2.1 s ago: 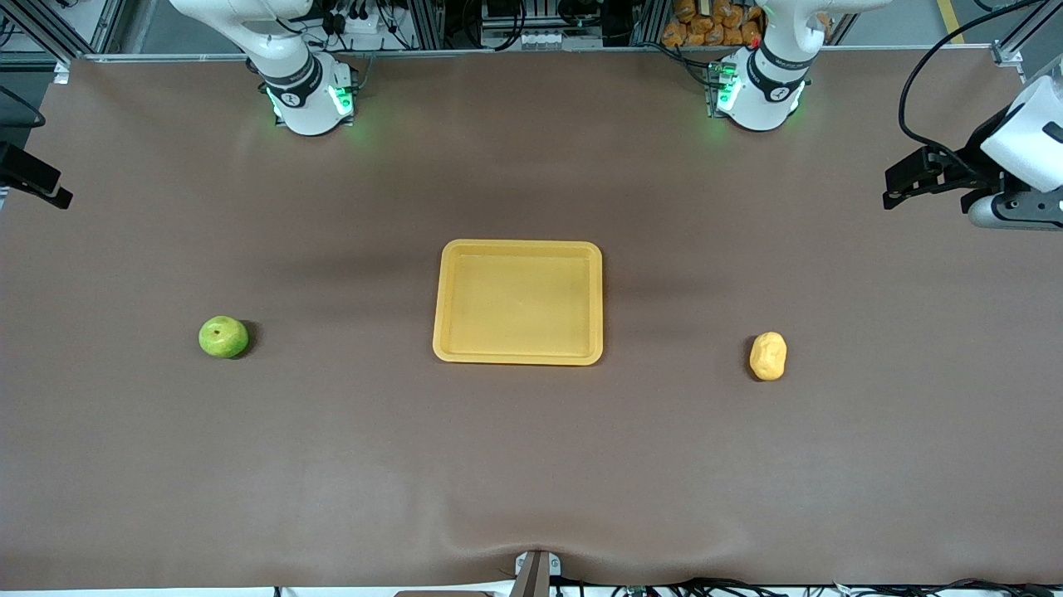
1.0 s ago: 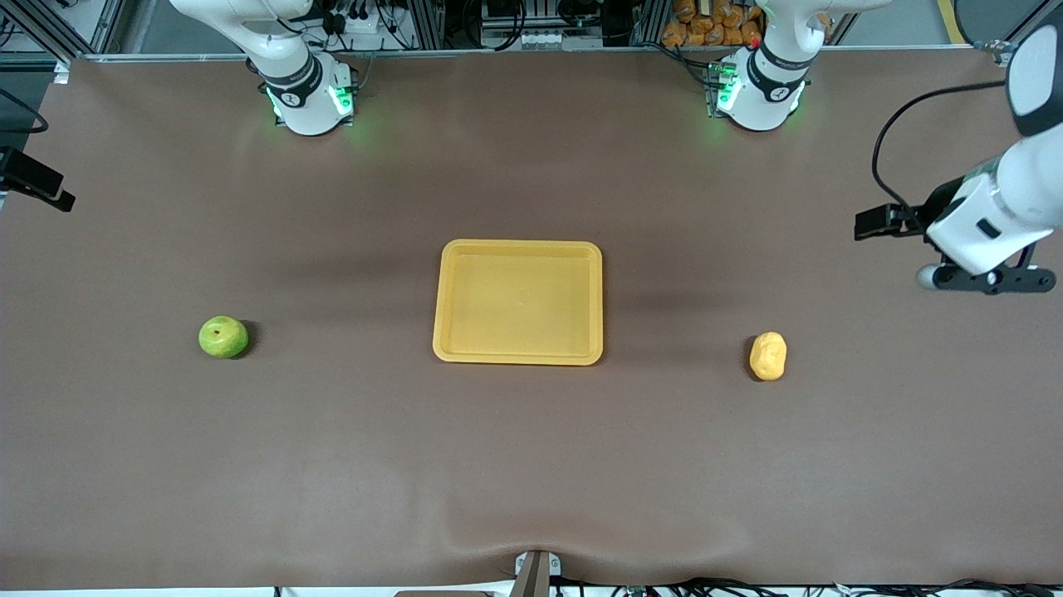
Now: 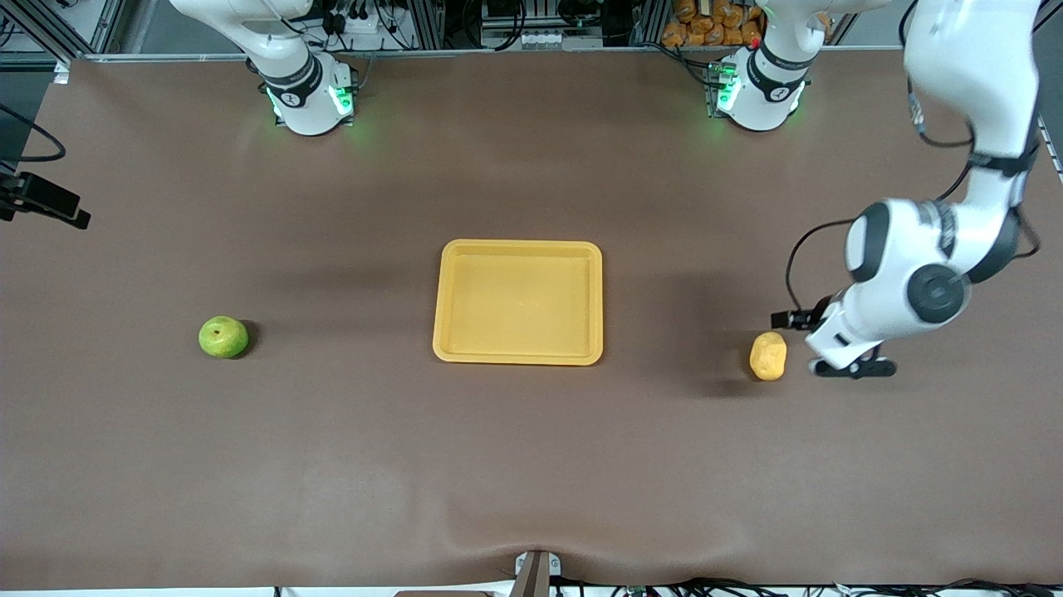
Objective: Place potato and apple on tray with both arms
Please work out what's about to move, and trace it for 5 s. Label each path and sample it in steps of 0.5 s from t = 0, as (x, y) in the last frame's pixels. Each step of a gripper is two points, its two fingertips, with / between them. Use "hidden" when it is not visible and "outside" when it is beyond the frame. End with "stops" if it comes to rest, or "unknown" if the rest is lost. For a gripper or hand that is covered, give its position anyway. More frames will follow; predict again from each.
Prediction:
yellow potato: (767, 355) (766, 358) (769, 366) (748, 373) (663, 352) (591, 314) (582, 306) stops
robot's left gripper: (783, 325)/(832, 324) (755, 345)/(799, 344) (759, 359)/(790, 357) (750, 377)/(776, 373) (650, 344)/(676, 338) (574, 303)/(600, 294) (571, 309)/(596, 299) (562, 315)/(602, 297) (648, 339)/(693, 311) (737, 365)/(785, 336) (828, 344)/(882, 317)
robot's right gripper: (16, 215)/(85, 222) (43, 243)/(108, 250) (48, 247)/(113, 253) (65, 260)/(128, 266) (90, 284)/(150, 289) (117, 314)/(173, 314) (134, 327)/(186, 328) (159, 344)/(207, 345) (175, 345)/(221, 347) (190, 341)/(233, 343) (200, 341)/(238, 341)

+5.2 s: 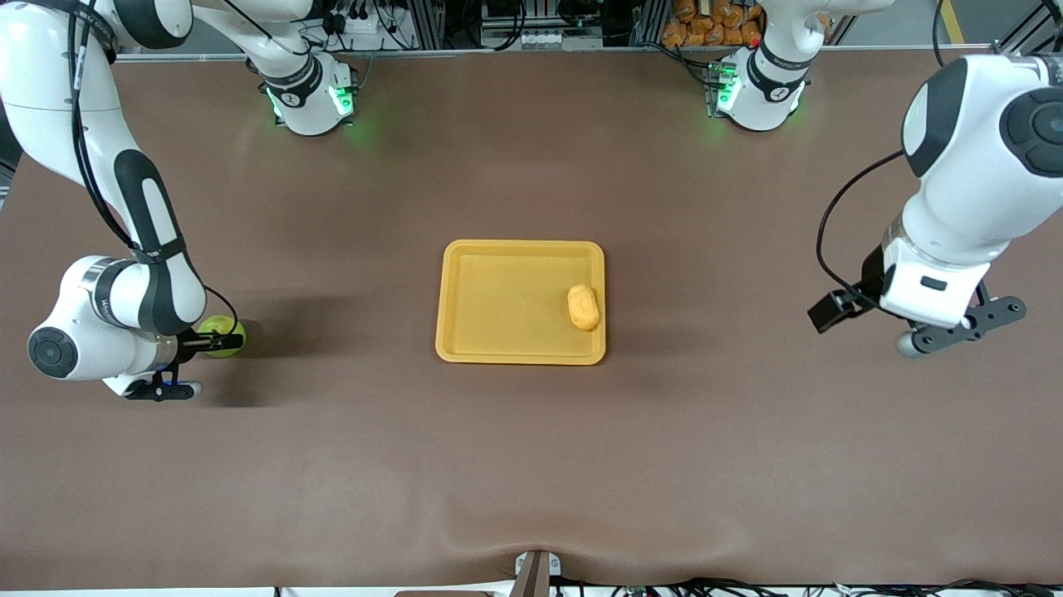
green apple: (221, 337) (227, 333) (255, 330) (313, 322) (380, 310) (446, 299) (465, 300) stops
robot's left gripper: (827, 328)/(885, 305) (871, 261)/(940, 254) (888, 218)/(959, 220) (899, 204)/(970, 206) (900, 200)/(971, 203) (898, 200)/(968, 203) stops
robot's right gripper: (200, 340)/(238, 340) (196, 338)/(235, 336) (233, 337)/(271, 336) (305, 326)/(343, 331) (372, 310)/(410, 321) (421, 299)/(459, 313) (443, 296)/(479, 311) (452, 299)/(487, 315) (446, 296)/(485, 314) (422, 292)/(465, 311) (349, 308)/(392, 334)

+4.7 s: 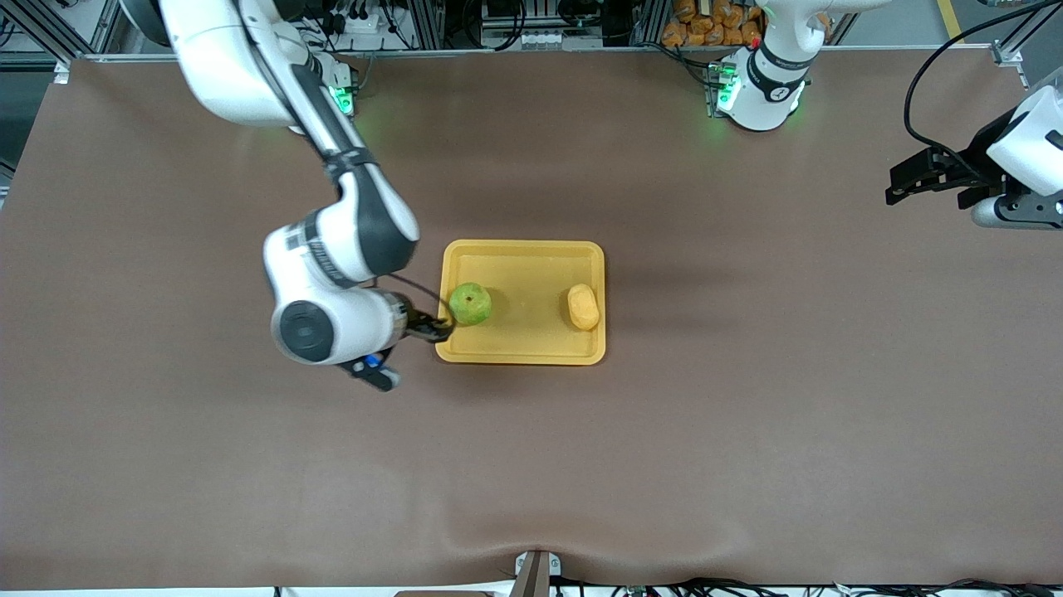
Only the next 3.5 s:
robot's right gripper: (398, 300)/(441, 322) (316, 306)/(361, 332) (204, 285)/(256, 308) (87, 239)/(148, 255) (41, 199)/(106, 214) (46, 180)/(109, 188) (9, 181)/(77, 186) (20, 183)/(88, 188)

